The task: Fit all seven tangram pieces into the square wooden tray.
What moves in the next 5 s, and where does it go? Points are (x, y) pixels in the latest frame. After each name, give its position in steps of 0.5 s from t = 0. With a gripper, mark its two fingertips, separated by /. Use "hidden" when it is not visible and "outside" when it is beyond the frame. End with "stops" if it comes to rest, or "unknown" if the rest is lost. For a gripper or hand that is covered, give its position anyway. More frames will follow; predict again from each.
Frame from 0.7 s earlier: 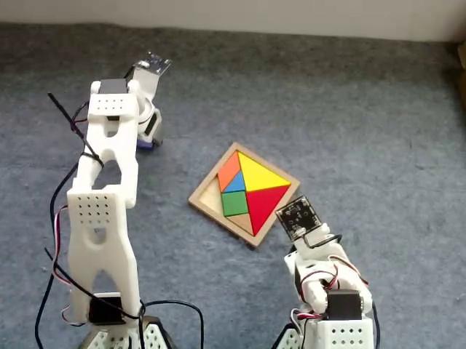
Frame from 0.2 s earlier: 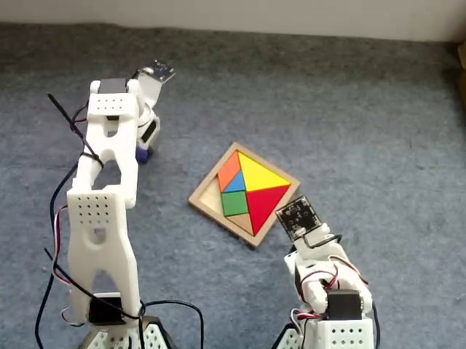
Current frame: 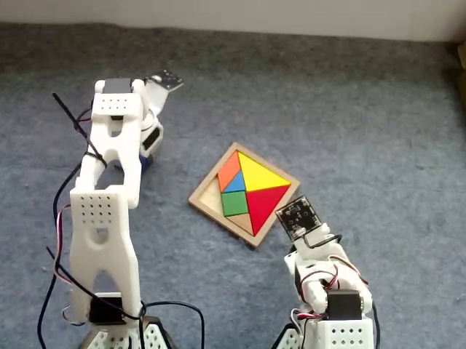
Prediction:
purple triangle piece: (135, 161) (135, 173) (135, 175) (135, 175) (135, 174) (135, 172) hidden (159, 175) (184, 184) (209, 194) (225, 200)
square wooden tray with tangram pieces: (245, 193) (245, 193) (245, 193) (245, 193) (245, 193) (245, 193) (245, 193) (246, 194) (251, 194) (256, 195) (259, 195)
left gripper: (133, 151)/(151, 161) (130, 155)/(152, 167) (126, 169)/(151, 183) (123, 178)/(149, 192) (123, 175)/(147, 188) (122, 171)/(142, 184) (128, 167)/(144, 179) (157, 170)/(175, 179) (178, 181)/(198, 187) (200, 193)/(220, 195) (214, 196)/(238, 196)

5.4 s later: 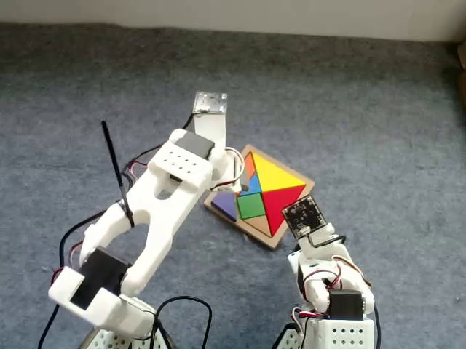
left gripper: (216, 189)/(245, 188) (212, 206)/(235, 207) (211, 206)/(236, 206) (209, 203)/(235, 202) (206, 201)/(230, 200) (202, 198)/(213, 199) (202, 192)/(214, 193) (183, 188)/(193, 189) (156, 182)/(164, 181) (139, 184)/(146, 182) (137, 198)/(144, 197)
right gripper: (294, 223)/(301, 220) (294, 223)/(301, 220) (294, 223)/(301, 220) (294, 223)/(301, 220) (294, 223)/(301, 220) (294, 223)/(301, 220) (294, 223)/(301, 220) (298, 222)/(304, 219) (304, 221)/(311, 219) (309, 219)/(316, 218) (313, 219)/(321, 218)

